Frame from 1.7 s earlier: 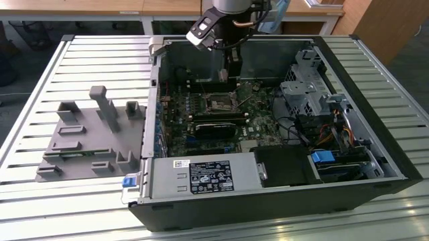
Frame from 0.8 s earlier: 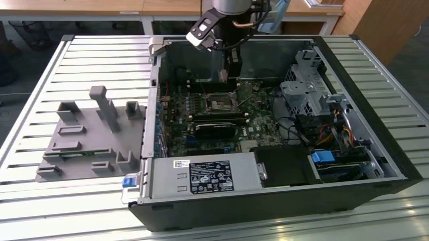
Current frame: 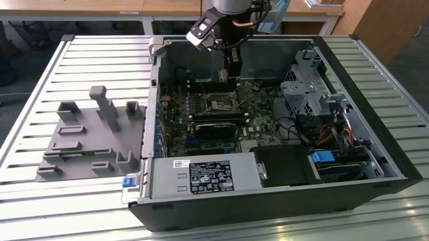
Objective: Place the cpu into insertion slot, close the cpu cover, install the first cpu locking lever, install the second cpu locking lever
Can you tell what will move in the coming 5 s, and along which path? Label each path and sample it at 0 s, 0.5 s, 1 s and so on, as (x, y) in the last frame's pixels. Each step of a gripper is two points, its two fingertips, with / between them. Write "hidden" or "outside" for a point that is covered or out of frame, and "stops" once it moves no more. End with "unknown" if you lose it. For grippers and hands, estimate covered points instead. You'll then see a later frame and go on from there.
silver CPU chip: (224, 76) (224, 76) (224, 76) (223, 77) (222, 79) (221, 80) (221, 82) (220, 84) (220, 85) stops
gripper: (233, 96)/(230, 83) (233, 96)/(230, 83) (233, 96)/(230, 83) (233, 97)/(229, 84) (232, 99)/(228, 86) (231, 101)/(227, 88) (230, 103)/(227, 90) (230, 104)/(226, 91) (230, 106)/(226, 93) (229, 107)/(225, 94) (228, 109)/(224, 96)

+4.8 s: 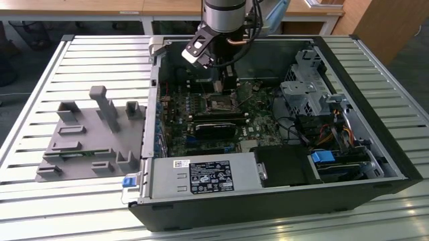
silver CPU chip: (219, 86) (218, 88) (218, 90) (218, 91) (218, 93) (217, 94) (217, 96) (216, 97) stops
gripper: (229, 108)/(225, 95) (227, 110)/(224, 98) (227, 111)/(224, 98) (227, 112)/(224, 99) (227, 113)/(224, 100) (227, 115)/(224, 102) (227, 116)/(224, 103) (227, 117)/(223, 104) (226, 118)/(223, 106) stops

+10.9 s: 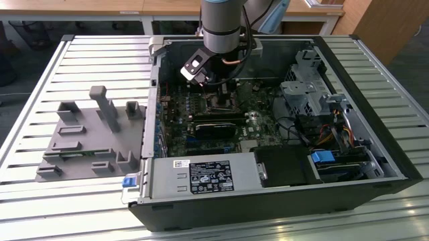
gripper: (225, 117)/(223, 109) (225, 114)/(224, 112) (224, 112)/(224, 112) (224, 112)/(224, 112) (224, 111)/(224, 111) stops

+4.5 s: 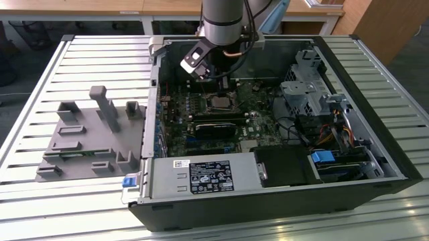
gripper: (225, 109)/(225, 109) (225, 108)/(225, 108) (225, 105)/(225, 105) (225, 104)/(225, 104) (225, 104)/(225, 104) (225, 104)/(225, 104) (225, 104)/(225, 104) (225, 103)/(225, 102) (225, 101)/(225, 100) (226, 100)/(225, 99) (226, 96)/(226, 96)

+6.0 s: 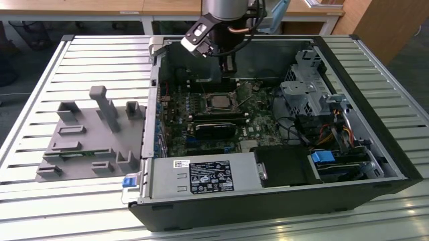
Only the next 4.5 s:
gripper: (227, 96)/(227, 95) (228, 95)/(228, 95) (229, 95)/(229, 95) (230, 95)/(230, 95) (231, 95)/(231, 95) (232, 95)/(231, 95) (233, 95)/(233, 95) stops

